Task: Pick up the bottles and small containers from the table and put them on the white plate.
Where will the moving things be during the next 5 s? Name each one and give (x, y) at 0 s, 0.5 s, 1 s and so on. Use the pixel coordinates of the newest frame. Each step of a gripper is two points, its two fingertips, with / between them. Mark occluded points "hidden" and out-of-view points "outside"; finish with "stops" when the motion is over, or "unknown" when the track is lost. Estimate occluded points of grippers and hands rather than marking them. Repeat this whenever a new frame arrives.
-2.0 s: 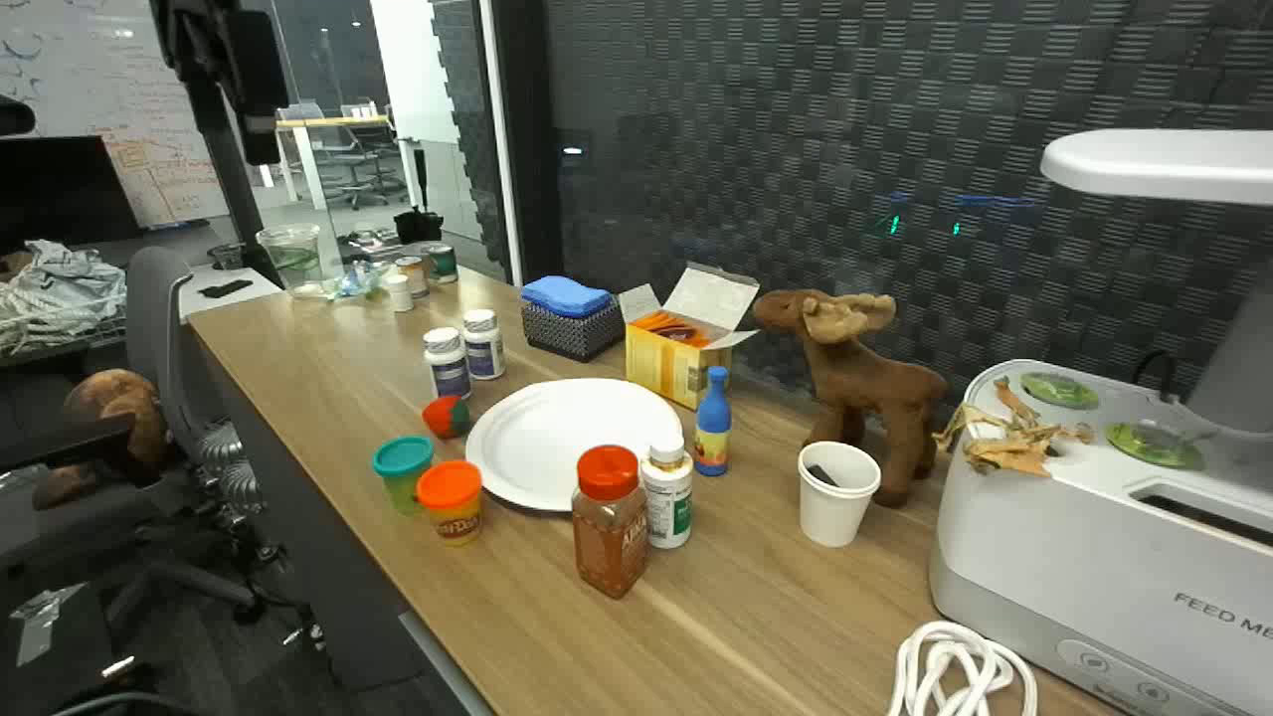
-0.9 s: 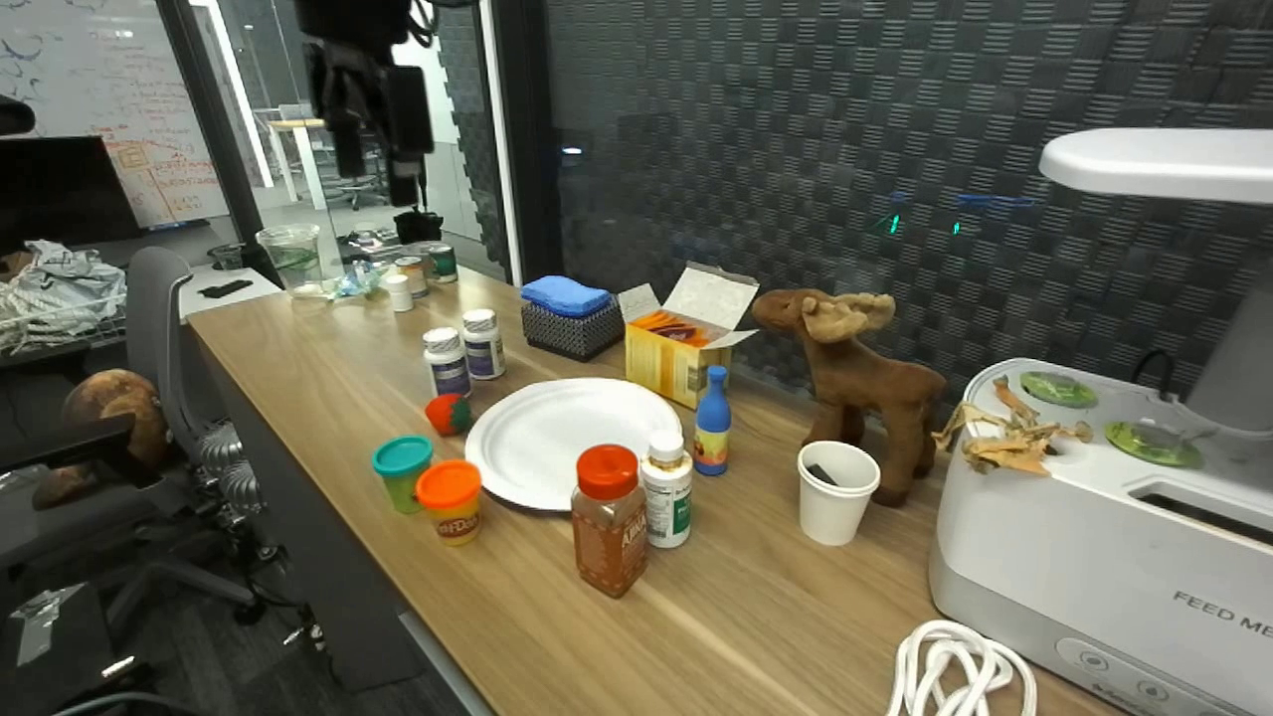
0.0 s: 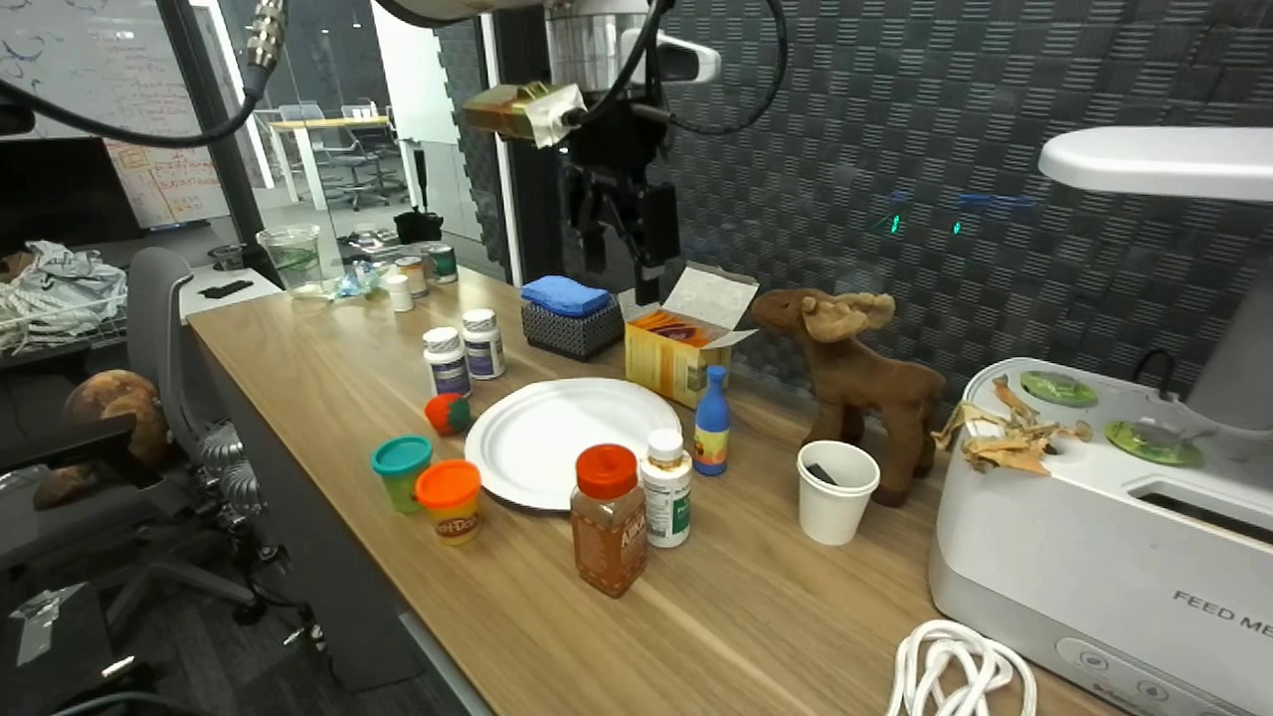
blue toy bottle with yellow label: (712, 422) (712, 422) (712, 422) (712, 419) (711, 405) (710, 391) (641, 302) (549, 322) (552, 358) (585, 371) (605, 374)
gripper: (648, 304)/(599, 279) (705, 349)/(657, 316) (737, 376)/(690, 339) (736, 396)/(701, 361) (727, 389)/(717, 378) (731, 379)/(724, 369) (651, 259)/(646, 252) (557, 301)/(552, 292) (565, 330)/(560, 321) (596, 342)/(590, 334) (619, 350)/(613, 342)

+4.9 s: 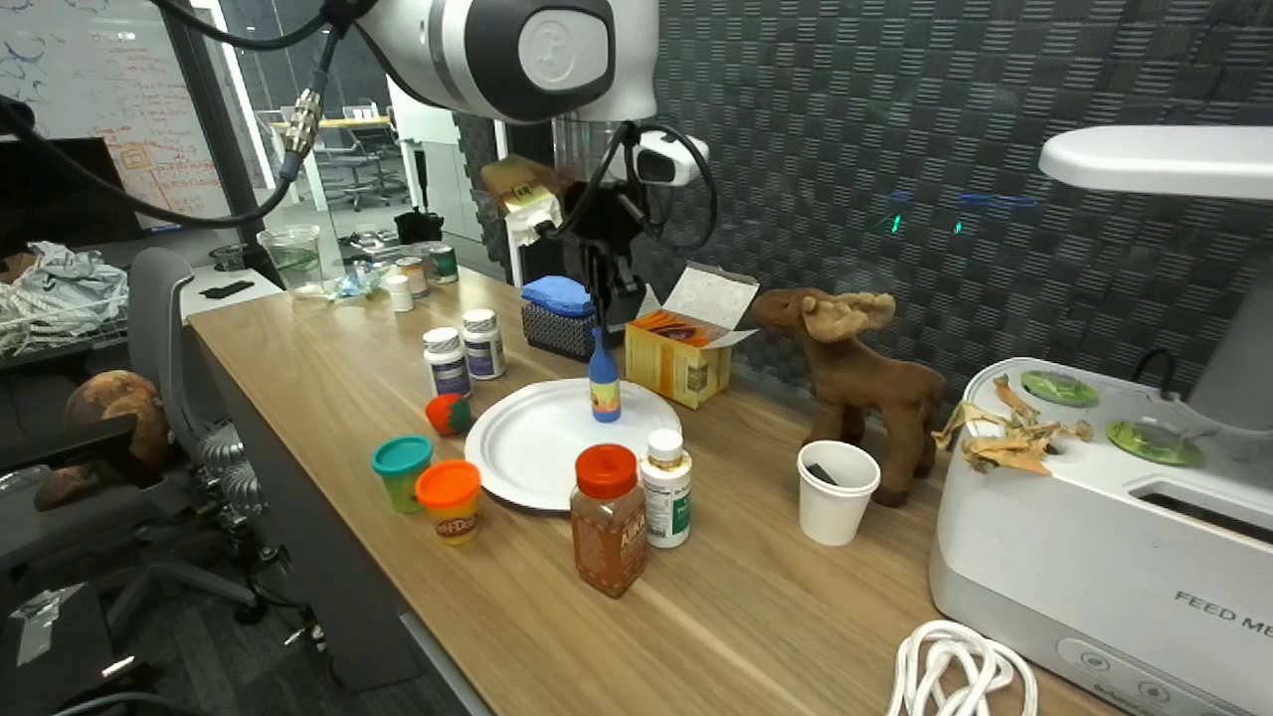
gripper: (613, 349)/(607, 341) (622, 351)/(616, 343) (629, 357)/(609, 328) (648, 320)/(618, 282) (548, 260)/(514, 230) (452, 274)/(406, 253) (455, 300)/(403, 282) (480, 306)/(427, 291) (497, 316)/(444, 302) (496, 328)/(454, 316) (495, 327)/(471, 320)

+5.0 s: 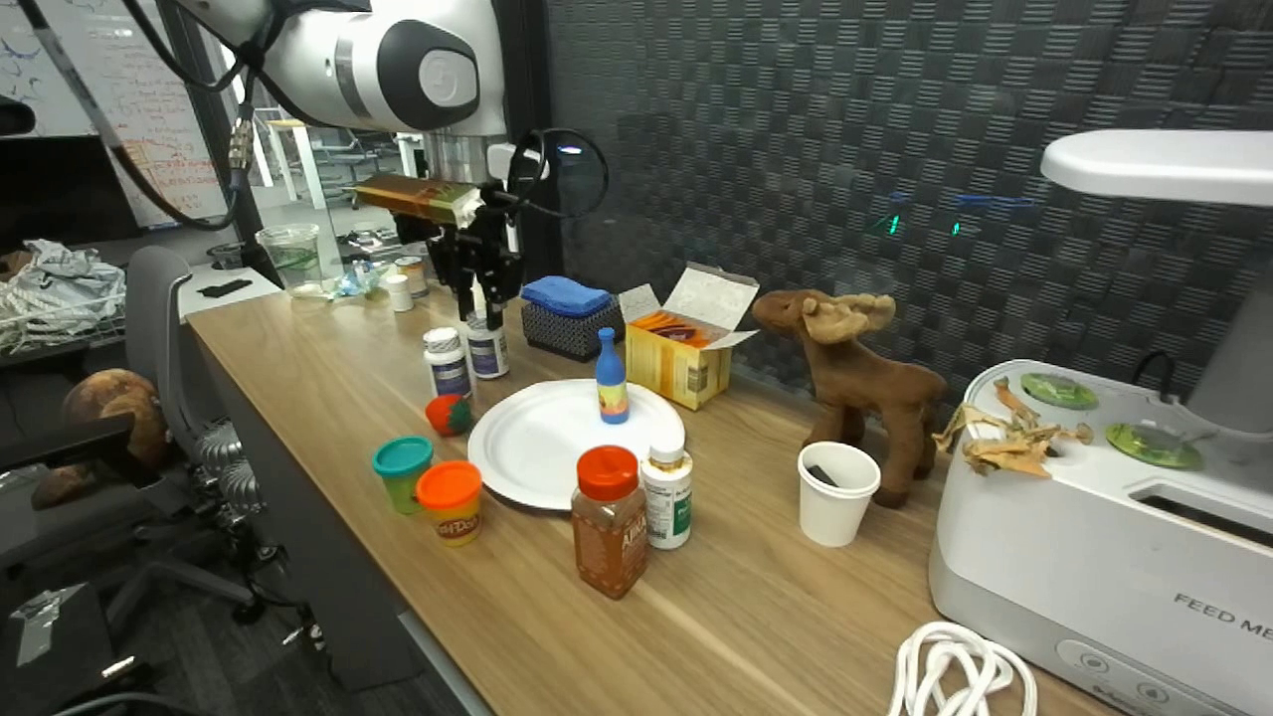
white pill bottle with blue and white label: (487, 344) (517, 322) (511, 320) (532, 346) (549, 366) (559, 376) (569, 386) stops
gripper: (495, 327)/(471, 320) (526, 303)/(507, 294) (513, 300)/(504, 289) (507, 340)/(506, 324) (553, 348)/(552, 328) (560, 359)/(558, 339) (567, 372)/(563, 353) (566, 379)/(561, 350) (558, 349)/(550, 311) (467, 313)/(458, 281) (432, 342)/(412, 313)

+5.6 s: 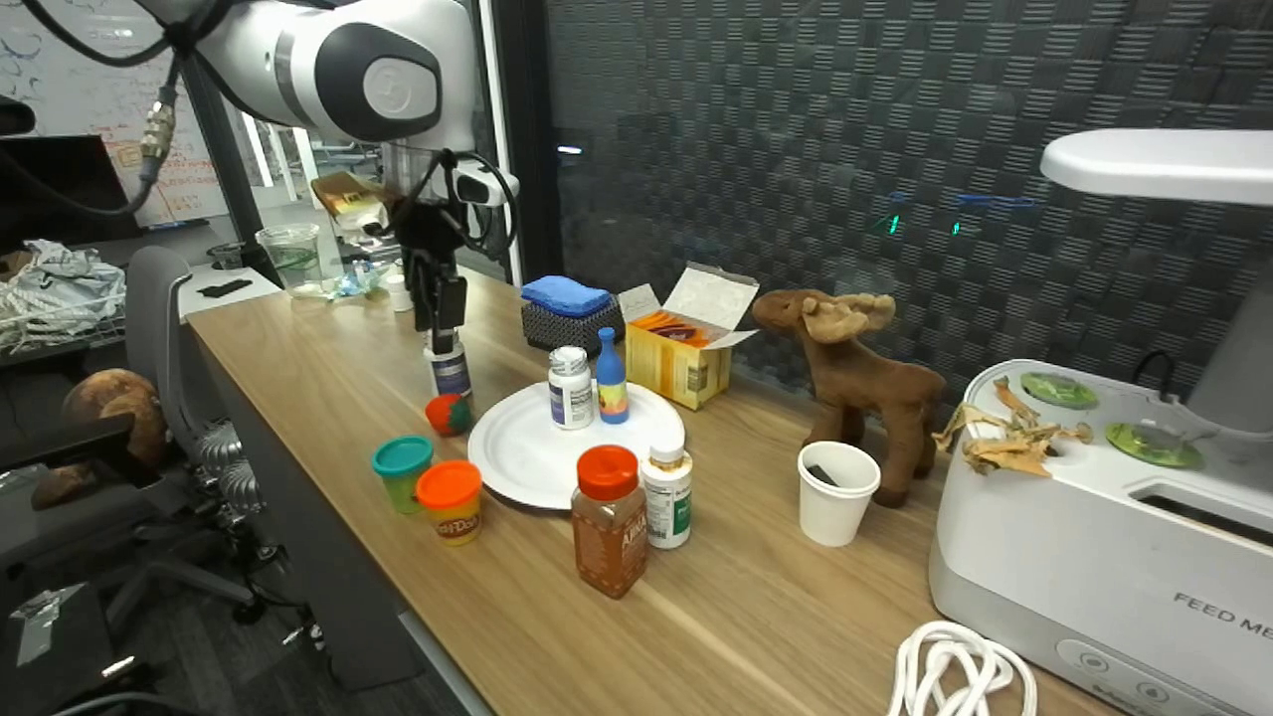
white pill bottle with purple label: (448, 364) (460, 344) (490, 304) (520, 290) (560, 331) (588, 360) (611, 384) (633, 406) stops
gripper: (444, 352)/(426, 331) (454, 339)/(442, 324) (494, 273)/(483, 257) (519, 268)/(514, 248) (564, 311)/(567, 286) (570, 371)/(577, 346) (615, 382)/(626, 357) (621, 395)/(635, 372) (624, 394)/(638, 371) (622, 393)/(639, 366) (635, 371)/(663, 323)

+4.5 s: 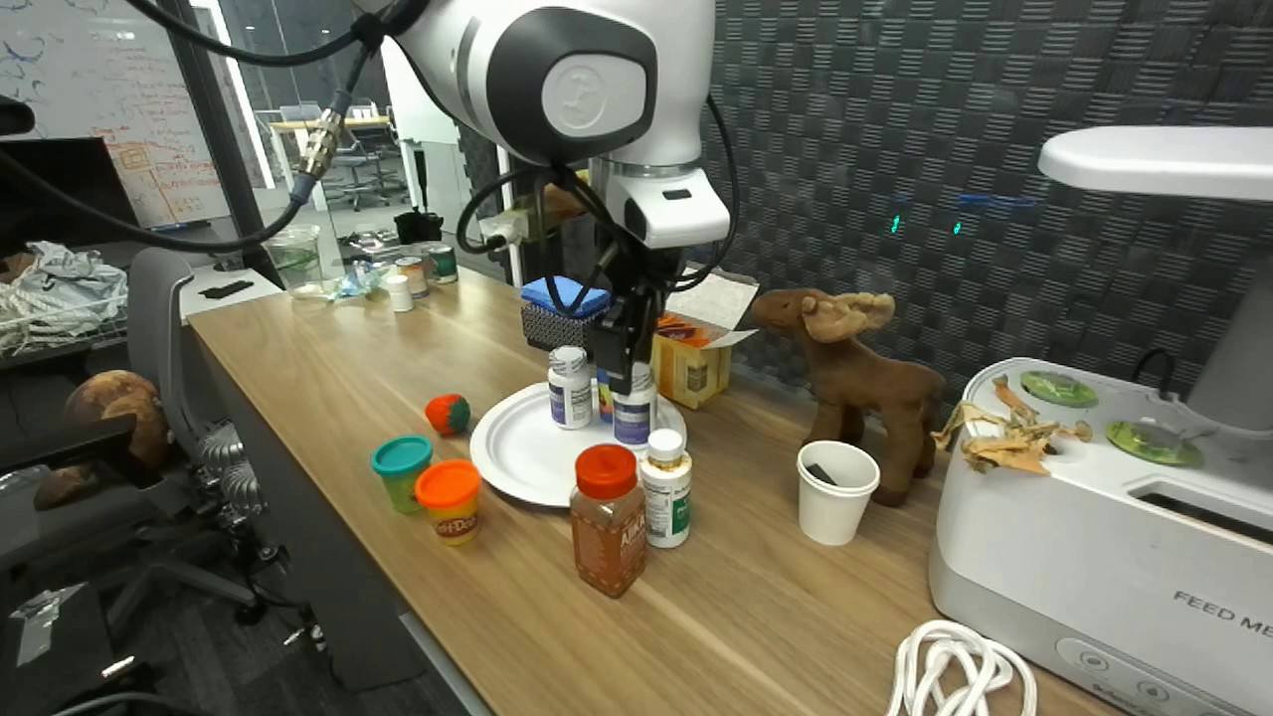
white pill bottle with green label: (666, 489) (666, 489) (666, 489) (666, 489) (666, 489) (666, 489) (666, 489) (669, 487) (680, 461) (631, 371) (563, 346)
gripper: (621, 393)/(639, 365) (639, 368)/(666, 320) (673, 357)/(679, 300) (675, 388)/(647, 327) (685, 421)/(636, 363) (679, 450)/(625, 391) (677, 473)/(627, 419) (676, 473)/(655, 454) (691, 447)/(671, 430) (636, 324)/(619, 314) (561, 317)/(547, 308)

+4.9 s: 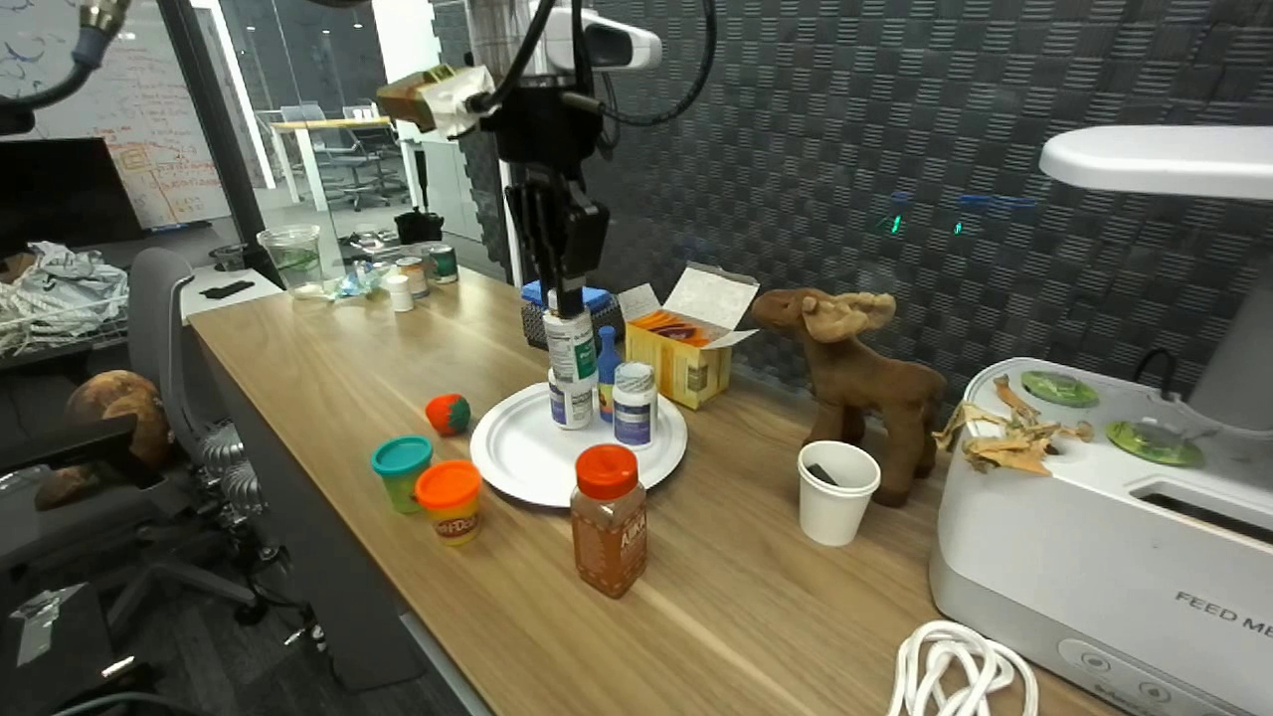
white pill bottle with green label: (569, 342) (549, 358) (545, 386) (567, 384) (575, 391) (587, 400) stops
gripper: (574, 315)/(559, 305) (551, 330)/(537, 320) (549, 365)/(536, 353) (570, 361)/(556, 350) (579, 370)/(566, 359) (591, 378)/(578, 367) (599, 380)/(570, 354) (607, 353)/(567, 319) (608, 396)/(562, 346) (633, 472)/(567, 409) (629, 499)/(559, 437)

